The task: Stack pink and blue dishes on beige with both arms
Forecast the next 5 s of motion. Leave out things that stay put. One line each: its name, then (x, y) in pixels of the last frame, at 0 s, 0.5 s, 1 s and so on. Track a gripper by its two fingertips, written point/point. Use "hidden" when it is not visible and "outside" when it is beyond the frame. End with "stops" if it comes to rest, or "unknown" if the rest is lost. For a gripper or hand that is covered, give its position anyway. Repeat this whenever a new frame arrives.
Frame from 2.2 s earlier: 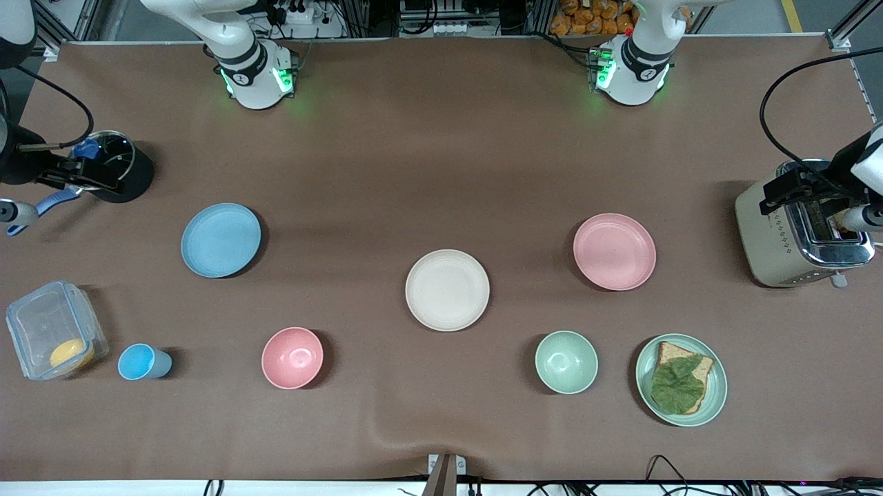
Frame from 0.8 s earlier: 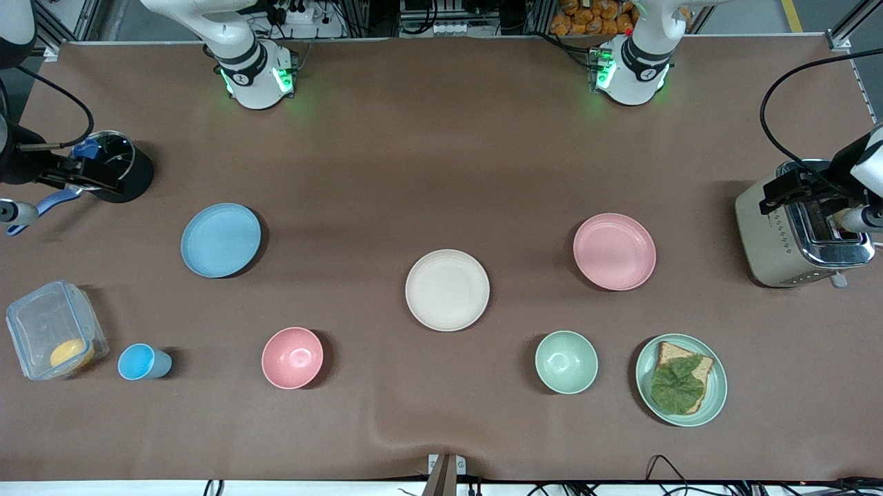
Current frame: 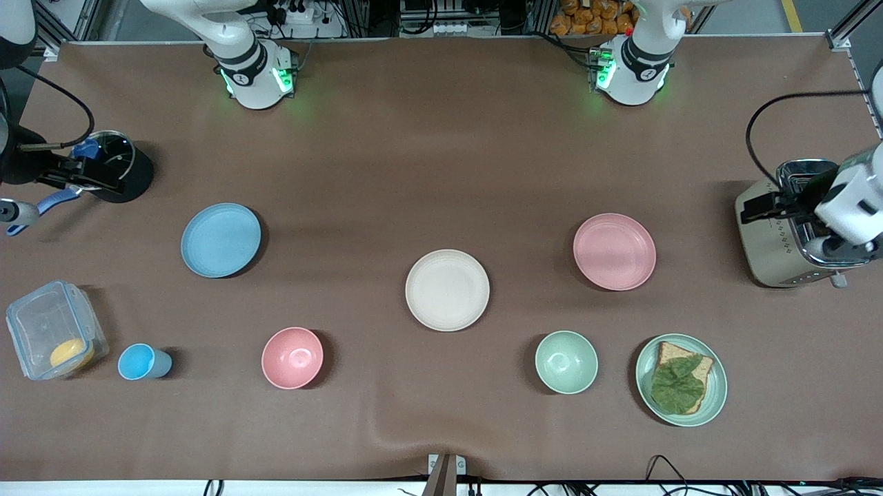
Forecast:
pink plate: (614, 252) (614, 252) (614, 252) (614, 252) (613, 255) (611, 260) (592, 270) (519, 290) (463, 303) (446, 295) (444, 291)
robot's left gripper: (744, 219)/(794, 220) (696, 252)/(738, 252) (660, 260)/(698, 261) (645, 257)/(679, 258) (647, 257)/(661, 257) (649, 258)/(651, 258) (644, 274)/(645, 274) (553, 283)/(555, 283) (502, 307)/(504, 307) (481, 295)/(487, 296) (487, 303)/(521, 307)
robot's right gripper: (68, 184)/(122, 188) (77, 191)/(129, 194) (101, 221)/(147, 224) (118, 247)/(156, 245) (156, 255)/(187, 252) (169, 257)/(198, 252) (187, 253)/(194, 251) (187, 249)/(188, 249) stops

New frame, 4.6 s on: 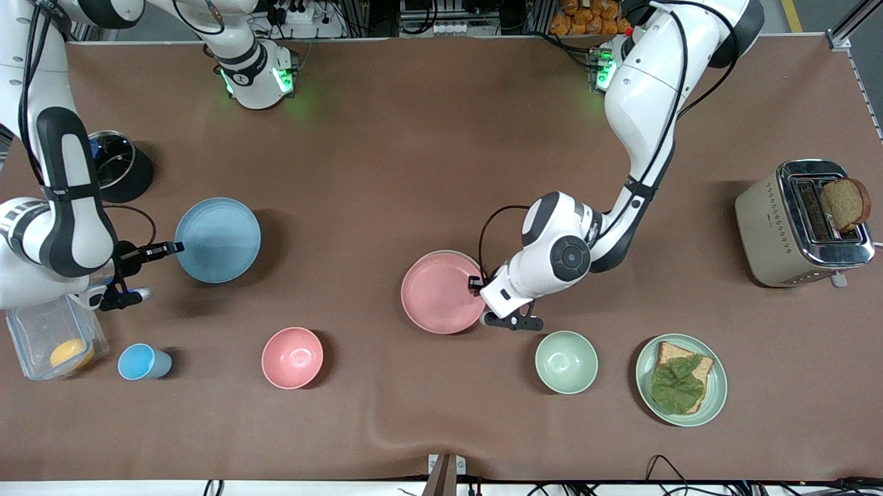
blue plate: (218, 240) (235, 248) (314, 260) (398, 272) (432, 282) (444, 291) stops
robot's left gripper: (476, 293)/(486, 295) (505, 307)/(543, 312) (600, 308)/(647, 312) (695, 276)/(748, 278) (751, 249)/(806, 252) (806, 236)/(862, 239) (810, 214)/(868, 217) (776, 201)/(834, 209) stops
robot's right gripper: (180, 246)/(181, 246) (191, 251)/(192, 251) (287, 257)/(288, 257) (371, 265)/(372, 265) (396, 281)/(398, 281) (395, 287)/(405, 287) (374, 291)/(409, 293) (289, 284)/(326, 284) (180, 276)/(222, 273) (119, 264)/(167, 260) (80, 215)/(133, 217)

